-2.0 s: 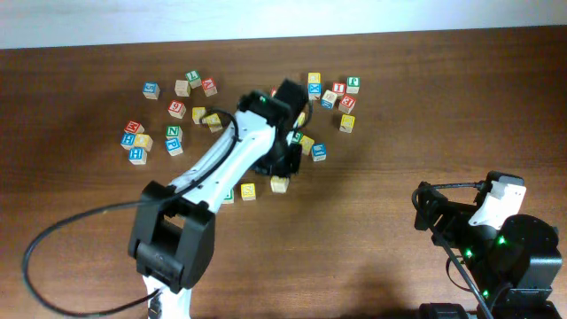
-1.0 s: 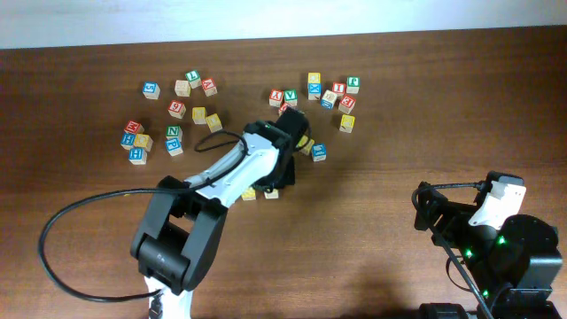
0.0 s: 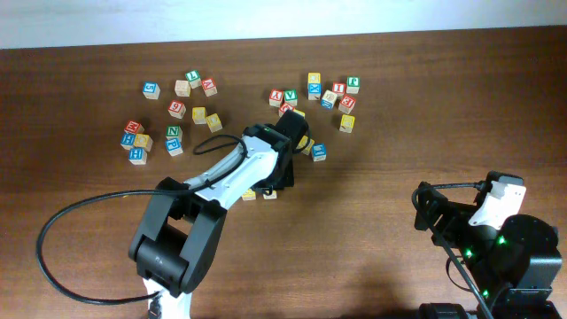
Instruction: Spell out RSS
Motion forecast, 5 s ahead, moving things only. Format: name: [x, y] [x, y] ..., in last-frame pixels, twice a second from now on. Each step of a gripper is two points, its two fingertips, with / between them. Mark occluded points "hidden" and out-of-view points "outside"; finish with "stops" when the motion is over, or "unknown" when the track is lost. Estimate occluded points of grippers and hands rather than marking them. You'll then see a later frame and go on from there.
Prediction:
robot's left gripper: [266, 184]/[272, 184] [260, 183]/[276, 182] [264, 168]/[279, 167] [175, 173]/[188, 168] [173, 196]/[173, 196] [190, 202]/[190, 202] [213, 197]/[213, 197] [216, 192]/[216, 192] [226, 192]/[226, 192] [220, 205]/[220, 205] [217, 198]/[217, 198]
robot's right gripper: [421, 185]/[469, 193] [421, 185]/[469, 193] [421, 185]/[469, 193] [421, 185]/[469, 193] [419, 182]/[465, 190] [369, 195]/[374, 197] [329, 169]/[330, 169] [300, 183]/[300, 183] [289, 189]/[289, 189] stops

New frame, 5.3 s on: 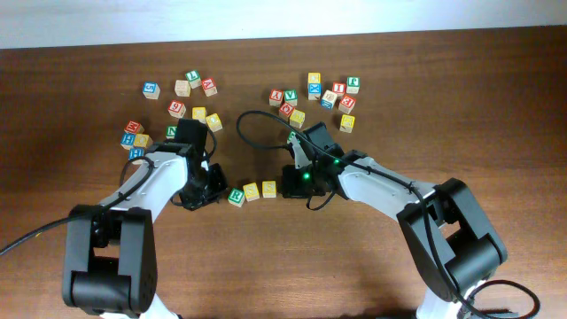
robot's left gripper: [218, 198]/[218, 198] [229, 201]/[229, 201] [231, 197]/[231, 197] [219, 201]/[219, 201] [226, 216]/[226, 216] [242, 214]/[242, 214] [239, 216]/[239, 216] [239, 208]/[239, 208] [241, 206]/[241, 206] [242, 205]/[242, 205] [239, 201]/[239, 201]
robot's right gripper: [278, 189]/[278, 189] [278, 190]/[278, 190] [275, 193]/[275, 193] [292, 186]/[292, 186] [314, 165]/[323, 166] [326, 151]/[364, 161] stops

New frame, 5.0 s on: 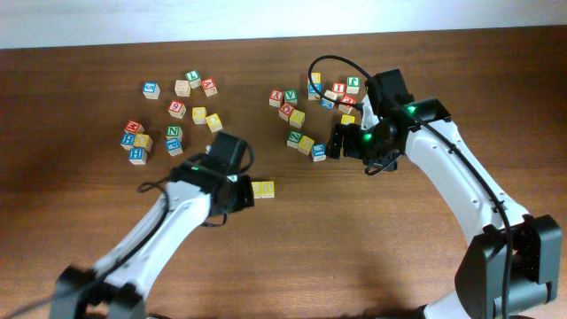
robot's left gripper: [239, 201]/[239, 201] [239, 154]/[239, 154] [238, 172]/[238, 172] [237, 178]/[237, 178] [240, 179]/[240, 179] [239, 181]/[239, 181] [218, 187]/[218, 187] [227, 195]/[227, 195] [231, 193]/[231, 193] [231, 193]/[231, 193] [236, 207]/[236, 207]

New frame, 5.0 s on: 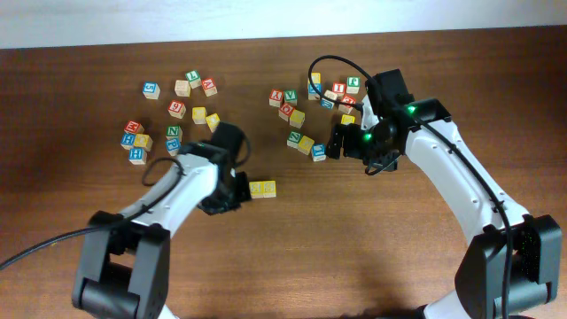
robot's left gripper: [236, 207]/[236, 207] [244, 206]/[244, 206] [244, 205]/[244, 205] [244, 203]/[244, 203] [241, 209]/[241, 209] [190, 208]/[227, 194] [169, 218]/[211, 197] stops
robot's right gripper: [326, 151]/[364, 161] [326, 151]/[364, 161] [326, 151]/[364, 161] [326, 151]/[364, 161] [326, 151]/[364, 161] [326, 151]/[364, 161] [326, 160]/[363, 171] [343, 185]/[387, 191] [339, 207]/[385, 206] [341, 198]/[388, 194] [398, 176]/[450, 168]

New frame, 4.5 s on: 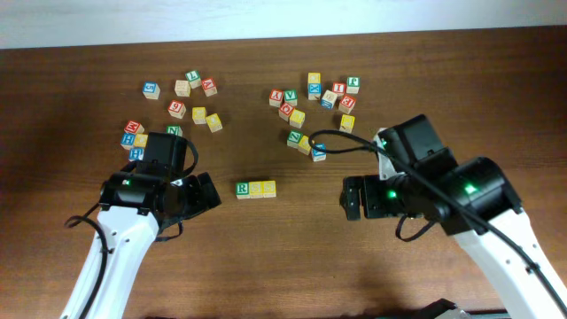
robot's left gripper: [169, 218]/[211, 198] [169, 218]/[211, 198] [169, 219]/[211, 198] [169, 219]/[211, 198] [169, 219]/[211, 198] [169, 219]/[211, 198] [169, 219]/[211, 198] [169, 219]/[211, 198] [169, 219]/[211, 198] [169, 219]/[211, 198] [166, 201]/[210, 185]
robot's right gripper: [341, 198]/[388, 194] [398, 176]/[450, 168] [405, 201]/[457, 187] [389, 195]/[438, 176] [390, 191]/[439, 177] [388, 190]/[435, 179] [389, 194]/[434, 186] stops

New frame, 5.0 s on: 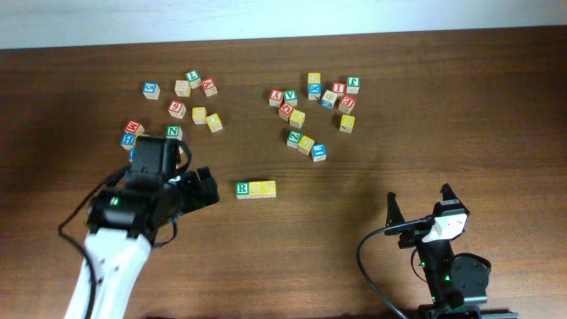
robot's left gripper: [166, 201]/[210, 185] [150, 201]/[199, 203] [141, 217]/[193, 223] [145, 210]/[196, 218] [145, 196]/[198, 204] [149, 196]/[200, 202] [142, 193]/[194, 197] [149, 201]/[197, 204] [148, 203]/[196, 204] [145, 204]/[193, 203] [143, 204]/[192, 203]

